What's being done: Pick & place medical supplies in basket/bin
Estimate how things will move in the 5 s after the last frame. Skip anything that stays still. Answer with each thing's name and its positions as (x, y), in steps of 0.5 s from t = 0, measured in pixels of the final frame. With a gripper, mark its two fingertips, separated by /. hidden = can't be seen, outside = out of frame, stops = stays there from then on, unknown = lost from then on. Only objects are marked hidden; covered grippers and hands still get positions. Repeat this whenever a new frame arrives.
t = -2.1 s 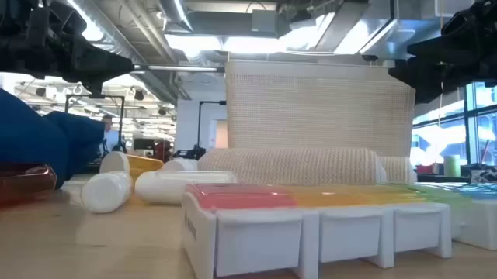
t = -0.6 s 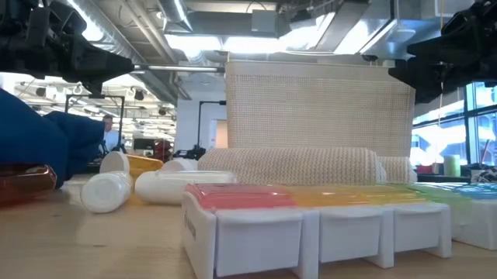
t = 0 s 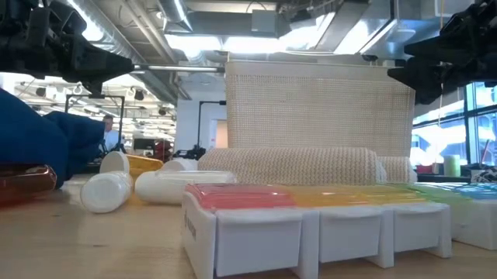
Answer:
robot's left gripper: (133, 67)/(131, 64) (133, 67)/(131, 64) (133, 67)/(131, 64) (133, 67)/(131, 63) (134, 68)/(133, 64) (136, 70)/(135, 67) (136, 72)/(136, 69) (136, 76)/(137, 72) stops
robot's right gripper: (401, 51)/(386, 73) (388, 58)/(383, 79) (389, 41)/(384, 65) (389, 41)/(384, 63) (390, 37)/(385, 59) outside outside (380, 56)/(380, 64) (384, 117)/(390, 121) (403, 147)/(415, 151) (404, 145)/(409, 152)

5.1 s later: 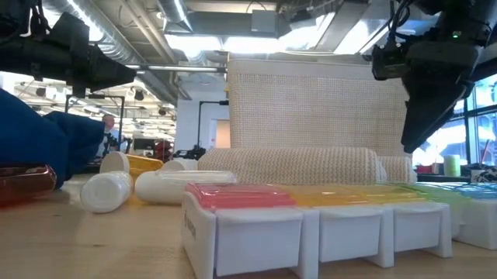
robot's right gripper: (402, 144)/(405, 151) (377, 131)/(380, 140) (375, 154)/(379, 154) (383, 173)/(384, 170) (378, 173)/(380, 169) (363, 171)/(365, 168) (358, 188)/(360, 184) (351, 189)/(353, 186) (342, 172)/(344, 172) (314, 16)/(315, 29) outside

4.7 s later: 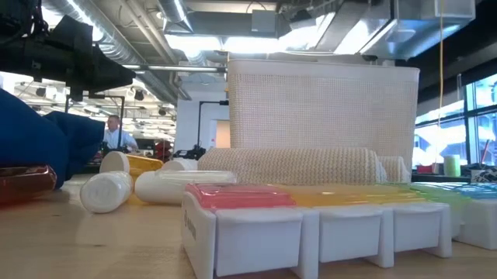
robot's right gripper: outside outside (335, 80)/(336, 79) (341, 129)/(341, 129) (343, 148)/(342, 147) (342, 150)/(341, 149) (342, 150)/(341, 149) (340, 151)/(339, 150) (337, 128)/(337, 127) (294, 47)/(294, 57) outside

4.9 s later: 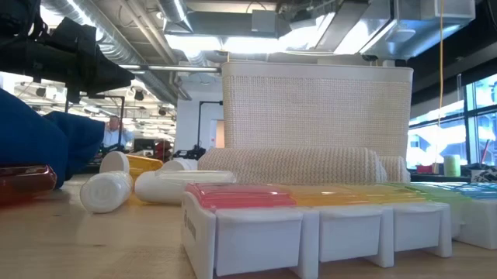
medium beige bandage roll: (365, 173) (365, 173) (365, 173) (366, 173) (341, 131) (275, 25) hidden hidden hidden hidden hidden
robot's right gripper: outside (339, 25)/(335, 45) (334, 111)/(334, 122) (364, 172)/(361, 178) (370, 118)/(366, 127) outside/(256, 0) (268, 67)/(269, 67) (268, 136)/(268, 134) (270, 146)/(269, 142) (263, 145)/(262, 138) (254, 92)/(257, 83)

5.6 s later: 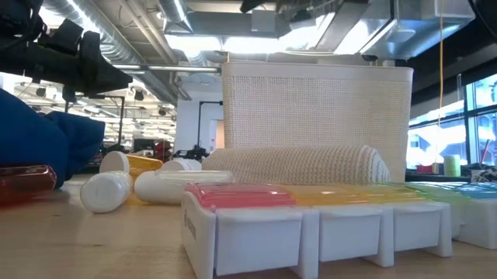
large beige bandage roll: (297, 170) (297, 170) (297, 170) (278, 111) hidden hidden hidden hidden hidden hidden hidden
robot's right gripper: outside/(244, 14) (254, 61)/(266, 85) (304, 157)/(310, 172) (318, 184)/(321, 189) outside outside (285, 84)/(285, 83) (280, 141)/(279, 140) (274, 150)/(273, 148) (278, 148)/(276, 142) (272, 74)/(275, 70)

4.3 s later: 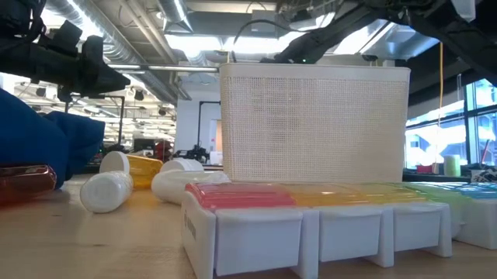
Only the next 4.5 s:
robot's right gripper: (273, 150)/(272, 146) (276, 119)/(276, 111) outside/(282, 6) outside outside outside outside outside outside outside

